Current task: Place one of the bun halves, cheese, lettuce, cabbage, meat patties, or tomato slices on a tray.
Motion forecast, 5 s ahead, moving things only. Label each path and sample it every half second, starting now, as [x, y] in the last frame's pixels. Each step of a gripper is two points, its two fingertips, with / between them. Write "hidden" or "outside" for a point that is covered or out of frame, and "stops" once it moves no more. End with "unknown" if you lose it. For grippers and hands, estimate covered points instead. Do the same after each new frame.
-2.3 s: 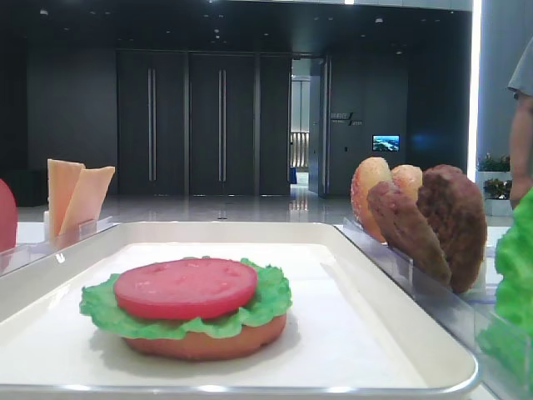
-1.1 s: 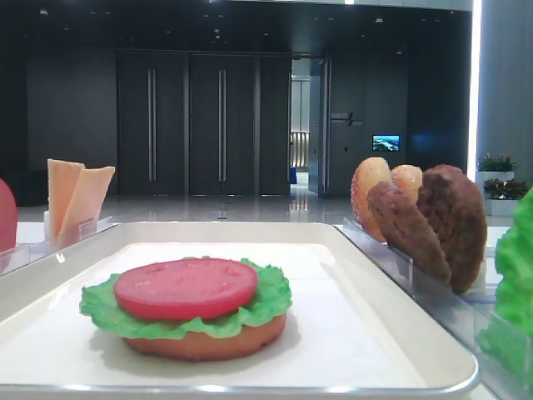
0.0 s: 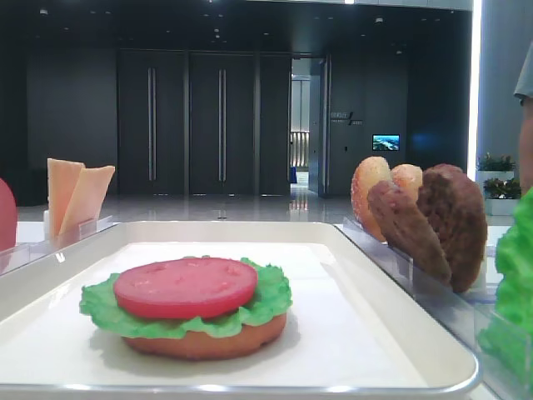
robot's right gripper: outside outside [465, 8]/outside [365, 19]/[458, 44] [304, 97]/[395, 118] [297, 156]/[384, 169] [317, 172]/[402, 178] [326, 191]/[410, 194] [332, 213]/[413, 213] [362, 220]/[427, 213] [377, 218]/[425, 211]

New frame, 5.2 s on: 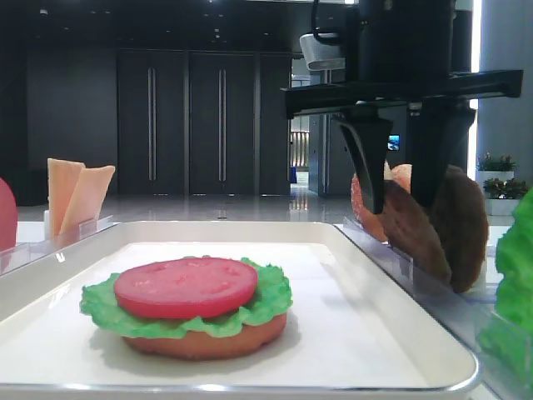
brown meat patty: [413, 236] [415, 233] [410, 223] [384, 149] [242, 90] [145, 115] [113, 188] [153, 219] [153, 224] [165, 234] [184, 250]
robot's right gripper: [380, 217]/[421, 211] [391, 213]/[409, 211] [387, 200]/[403, 198] [371, 120]/[388, 120] [249, 40]/[267, 51] [144, 65]/[163, 82] [114, 135]/[133, 150] [154, 170]/[171, 184] [155, 175]/[172, 188] [173, 190]/[191, 202] [180, 195]/[244, 229]

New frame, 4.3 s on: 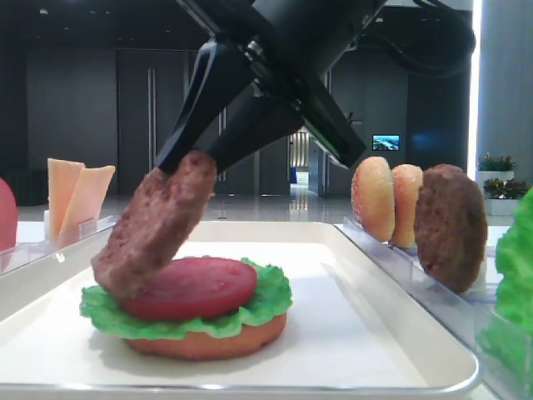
brown meat patty: [154, 225] [178, 244] [185, 255] [188, 264] stops
robot's right gripper: [158, 177]/[175, 190] [184, 197]/[222, 219] [199, 167]/[271, 201] [339, 109]/[408, 133] [506, 104]/outside outside outside stops

